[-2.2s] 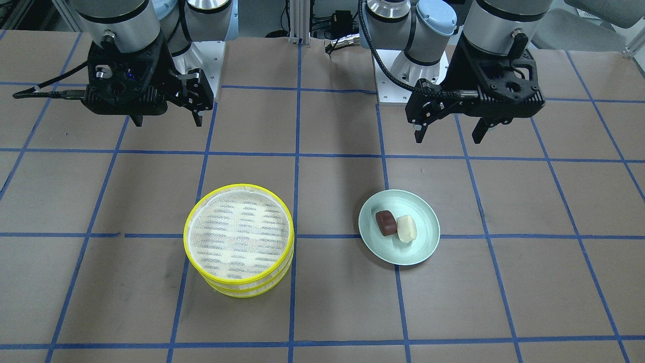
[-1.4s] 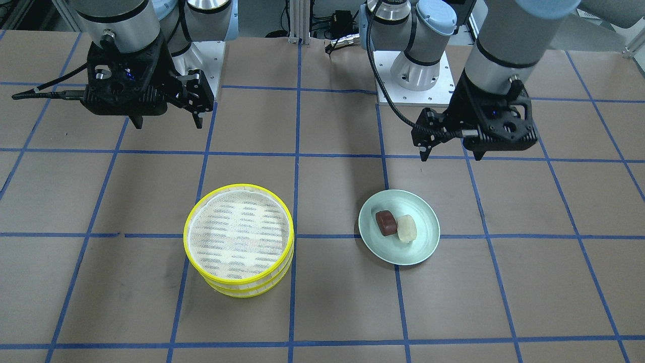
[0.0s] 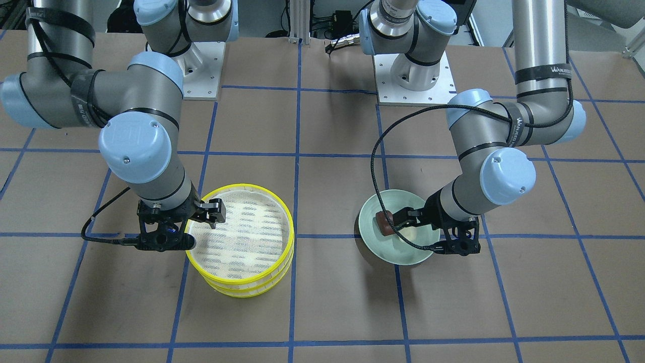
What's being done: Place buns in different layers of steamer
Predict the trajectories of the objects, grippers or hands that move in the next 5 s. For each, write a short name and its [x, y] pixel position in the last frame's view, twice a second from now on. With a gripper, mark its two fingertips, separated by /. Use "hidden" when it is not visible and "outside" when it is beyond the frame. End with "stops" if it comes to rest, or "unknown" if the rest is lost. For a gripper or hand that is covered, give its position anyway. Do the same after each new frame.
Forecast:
yellow-rimmed steamer tray: [239, 237] [240, 235] [220, 229] [184, 220] [143, 210] [101, 199] [98, 197] [95, 194] stops
white bun: [406, 228] [406, 228] [406, 228] [406, 228] [408, 227] [402, 224] [358, 223] [314, 221] [282, 222] [259, 226] [243, 233]
robot's left gripper: [431, 226]/[398, 227] [427, 225]/[395, 226] [424, 226]/[395, 227] [416, 227]/[401, 228] [413, 228]/[404, 228] [416, 232]/[414, 232] [392, 231]/[390, 231] [320, 216]/[318, 216] [273, 216]/[271, 216] [267, 218]/[259, 219] [278, 216]/[250, 219]
robot's right gripper: [214, 223]/[174, 224] [200, 228]/[183, 228] [189, 225]/[185, 225] [159, 208]/[155, 208] [78, 201]/[74, 200] [46, 191]/[42, 191] [40, 189]/[36, 189] stops

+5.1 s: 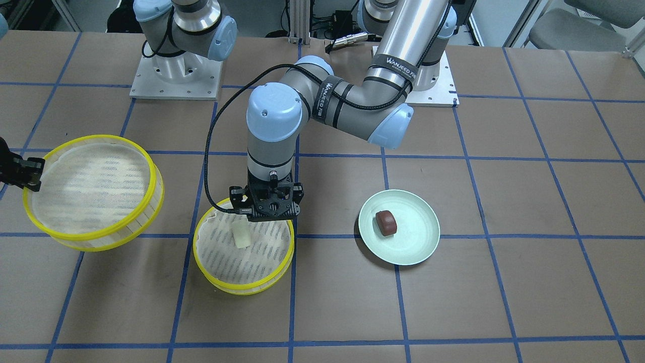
yellow-rimmed steamer tray: [94, 194] [94, 193] [112, 197] [166, 213] [217, 227] [238, 230] [239, 232] stops
brown bun: [386, 223] hidden hidden hidden [386, 223] [387, 225] [386, 227] [384, 229] [350, 213] [298, 208] [264, 210]
robot's left gripper: [280, 217]/[253, 219] [348, 231]/[317, 232] [415, 230]/[377, 232] [415, 219]/[381, 224] [405, 214]/[373, 220] [390, 219]/[381, 221] [394, 230]/[391, 230] [385, 223]/[382, 223] [352, 205]/[348, 206] [298, 198]/[295, 199] [260, 203]/[256, 204]
robot's right gripper: [39, 187]/[35, 187] [39, 187]/[35, 187] [44, 188]/[39, 188] [94, 198]/[89, 198] [166, 217]/[162, 217] [189, 221]/[186, 221] [192, 226]/[188, 225] [192, 228]/[188, 228] [192, 218]/[158, 216] [166, 167]/[114, 163] [161, 155]/[108, 151]

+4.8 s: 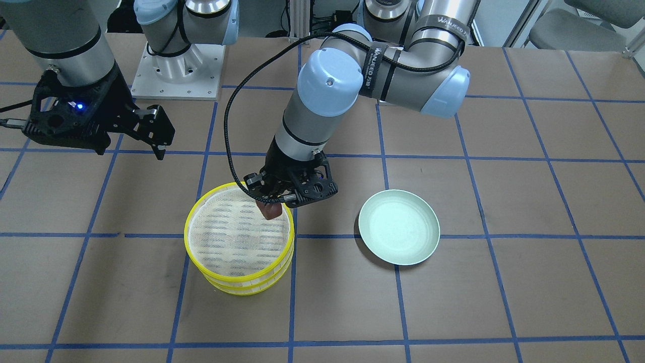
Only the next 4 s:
brown bun: [269, 207] [258, 215] [255, 217] [253, 219] stops
robot's left gripper: [271, 201]/[268, 202] [255, 210]/[251, 211] [265, 206]/[237, 215] [291, 201]/[251, 210] [386, 198]/[343, 199] [462, 176]/[413, 172] [487, 151]/[435, 148] [477, 145]/[427, 142] [474, 143]/[424, 139]

